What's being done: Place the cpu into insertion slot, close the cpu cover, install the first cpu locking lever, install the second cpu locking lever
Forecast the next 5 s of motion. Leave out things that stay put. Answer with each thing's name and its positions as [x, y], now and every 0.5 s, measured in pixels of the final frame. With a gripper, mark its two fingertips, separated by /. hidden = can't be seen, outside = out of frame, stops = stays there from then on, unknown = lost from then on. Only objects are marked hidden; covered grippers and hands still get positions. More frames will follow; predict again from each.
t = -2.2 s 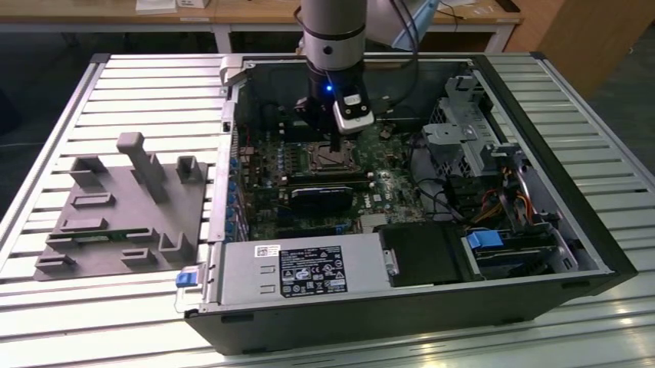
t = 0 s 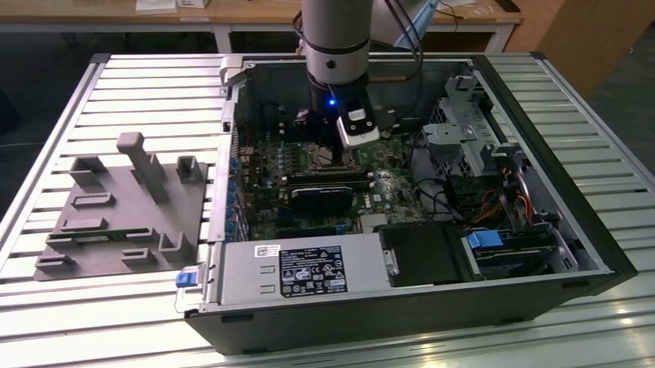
gripper: [339, 164]/[339, 164] [338, 164]/[338, 164] [337, 166]/[337, 166] [333, 168]/[333, 168] [331, 170]/[331, 170] [330, 170]/[330, 170] [330, 169]/[329, 169] [329, 169]/[329, 169] [329, 172]/[329, 172] [326, 174]/[326, 174] [322, 173]/[322, 173]

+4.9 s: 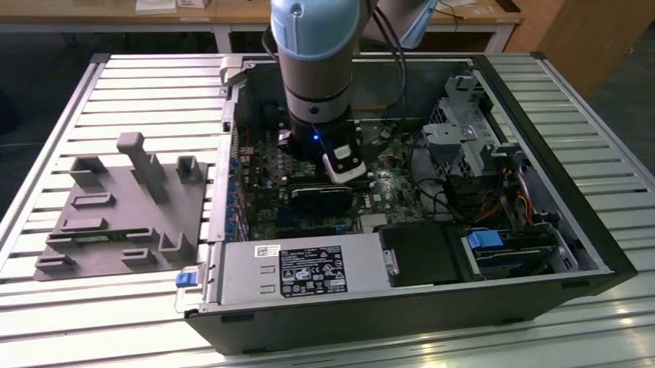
gripper: [323, 173]/[323, 173] [320, 173]/[320, 173] [318, 173]/[318, 173] [317, 175]/[317, 175] [314, 174]/[314, 174] [311, 174]/[311, 174] [310, 173]/[310, 173] [310, 172]/[310, 172] stops

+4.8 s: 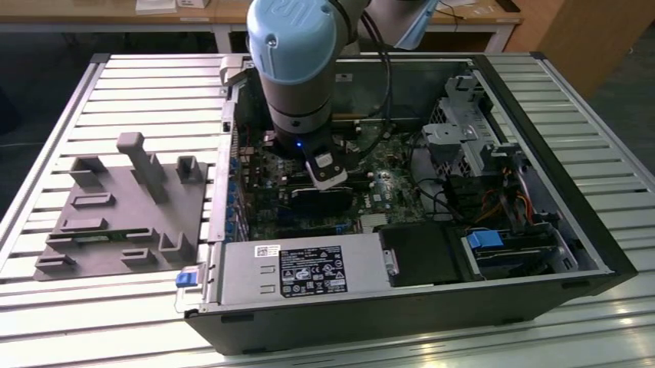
gripper: [310, 170]/[310, 170] [310, 164]/[310, 164] [310, 159]/[310, 159] [311, 154]/[310, 154] [312, 152]/[311, 152] [315, 154]/[315, 154] [322, 155]/[322, 155] [327, 156]/[326, 156] [329, 160]/[329, 160] [329, 163]/[328, 163] [327, 166]/[327, 166]

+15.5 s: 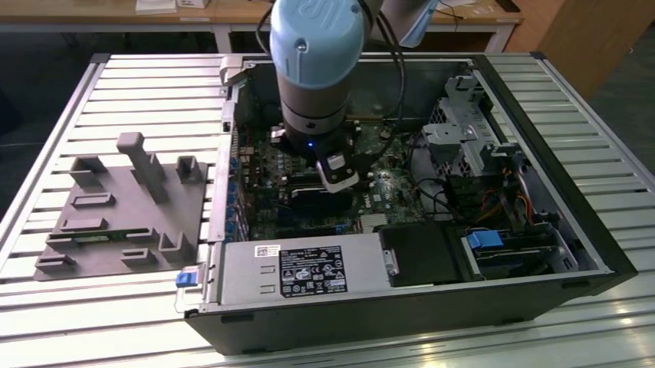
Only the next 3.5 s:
gripper: [316, 165]/[315, 165] [323, 164]/[323, 164] [331, 164]/[331, 164] [333, 166]/[333, 166] [335, 169]/[335, 169] [336, 166]/[336, 166] [335, 162]/[335, 162] [335, 159]/[335, 159]

